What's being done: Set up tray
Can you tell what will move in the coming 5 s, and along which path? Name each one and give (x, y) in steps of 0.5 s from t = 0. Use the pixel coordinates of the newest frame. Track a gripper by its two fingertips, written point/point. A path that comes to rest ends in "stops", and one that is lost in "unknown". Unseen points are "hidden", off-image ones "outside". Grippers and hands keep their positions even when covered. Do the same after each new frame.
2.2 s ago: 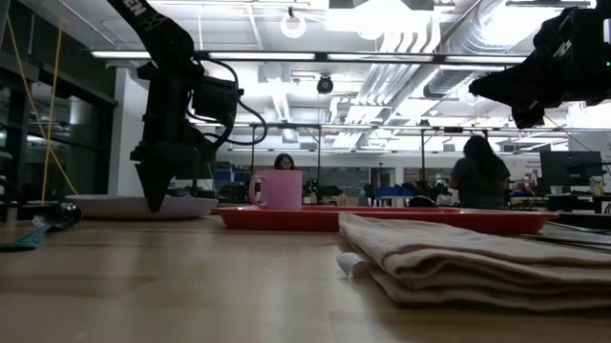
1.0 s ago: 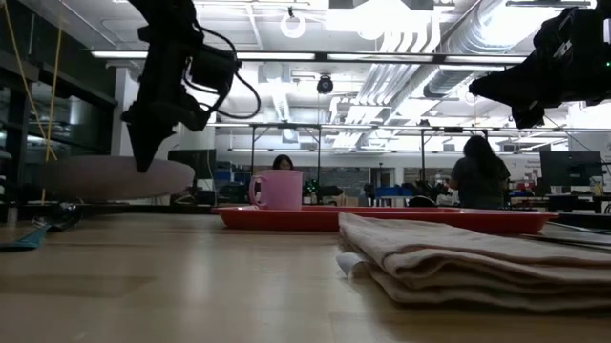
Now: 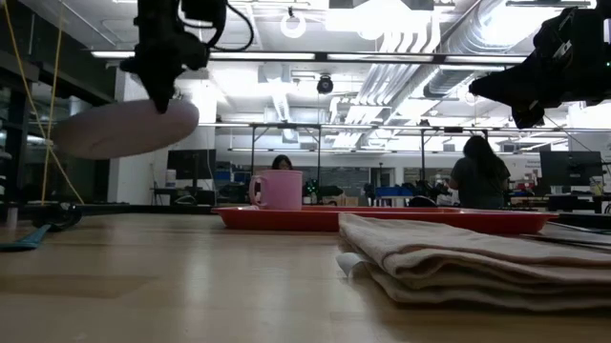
pale pink plate: (125, 129) (151, 114) (176, 100) (210, 88) (235, 83) (264, 78) (294, 80) (312, 72) (336, 67) (353, 67) (365, 95)
robot's left gripper: (164, 113)/(165, 112) (185, 87)/(186, 87) (215, 75)/(215, 75) (247, 56)/(248, 55) (269, 50)/(269, 50) (297, 40)/(298, 40) (326, 36)/(326, 36) (343, 24)/(343, 24) (361, 8)/(362, 7) (386, 10)/(386, 9) (402, 38)/(403, 37)
robot's right gripper: (471, 88)/(471, 88) (471, 88)/(471, 88) (471, 88)/(471, 88) (471, 88)/(471, 88) (471, 88)/(471, 88) (471, 88)/(471, 88) (471, 87)/(471, 87) (470, 90)/(470, 90) (471, 69)/(471, 69) (482, 61)/(482, 61) (486, 58)/(486, 58)

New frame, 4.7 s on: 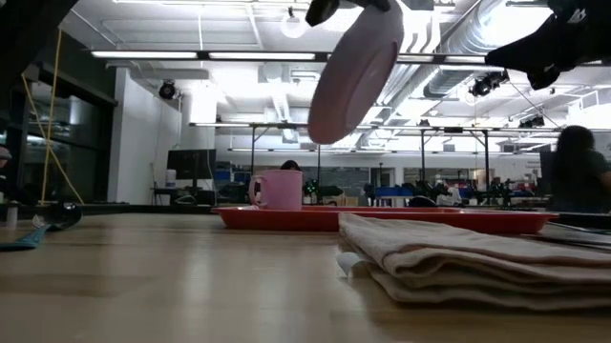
pale pink plate: (356, 70) (370, 112) (367, 118) (367, 149) (365, 162) (361, 168) (360, 170) (358, 184) (358, 185) (360, 191) (362, 196)
robot's left gripper: (386, 14)/(386, 13) (403, 61)/(403, 60) (401, 71)/(402, 70) (404, 103)/(404, 103) (403, 122)/(404, 122) (400, 134)/(401, 133) (400, 138)/(400, 137) (401, 163)/(401, 163) (400, 166)/(401, 166) (400, 185)/(401, 185) (403, 184)/(406, 183)

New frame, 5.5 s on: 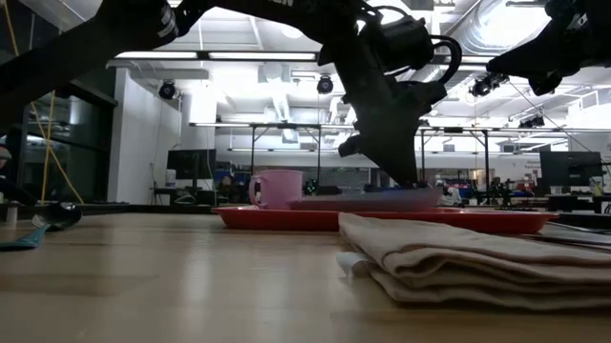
robot's left gripper: (405, 183)/(415, 179) (402, 185)/(417, 178) (402, 185)/(417, 178) (391, 143)/(406, 134) (373, 118)/(387, 106) (327, 117)/(339, 106) (299, 88)/(311, 81) (288, 42)/(300, 32) (282, 27)/(294, 16) outside outside

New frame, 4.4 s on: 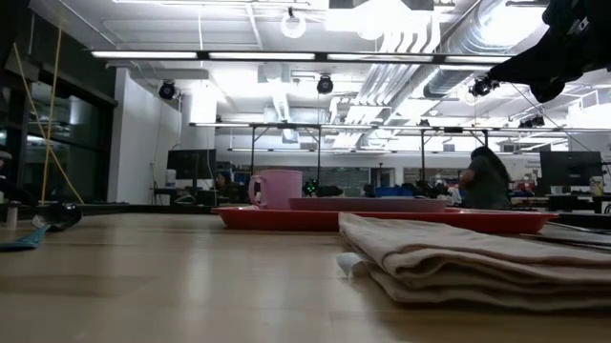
robot's left gripper: outside outside (207, 4)/outside (187, 40)/(196, 24) (176, 74)/(184, 58) (138, 84)/(143, 66) (140, 87)/(146, 65) (136, 110)/(141, 88) (143, 126)/(145, 102) (140, 152)/(142, 129) (134, 168)/(133, 145)
robot's right gripper: (489, 74)/(489, 74) (489, 74)/(489, 74) (489, 74)/(489, 74) (488, 74)/(488, 74) (488, 74)/(488, 74) (489, 82)/(489, 82) (489, 81)/(489, 81) (494, 74)/(494, 74) (476, 82)/(476, 82) (475, 70)/(475, 70) (474, 49)/(474, 49)

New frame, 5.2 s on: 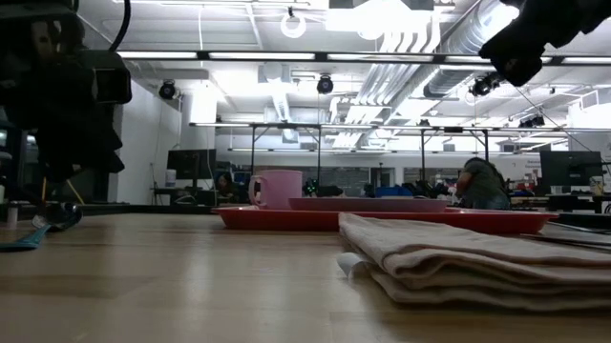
robot's left gripper: (126, 168)/(123, 143) (142, 134)/(131, 112) (142, 91)/(129, 68) (130, 68)/(111, 43) (129, 68)/(110, 44) (130, 68)/(110, 45) (128, 74)/(109, 52) (128, 75)/(109, 52) (127, 81)/(108, 59) (126, 81)/(106, 60) (125, 85)/(105, 65)
robot's right gripper: (481, 50)/(481, 50) (483, 41)/(483, 41) (485, 43)/(485, 43) (491, 40)/(491, 40) (524, 31)/(524, 31) (592, 37)/(592, 37) outside outside outside outside outside

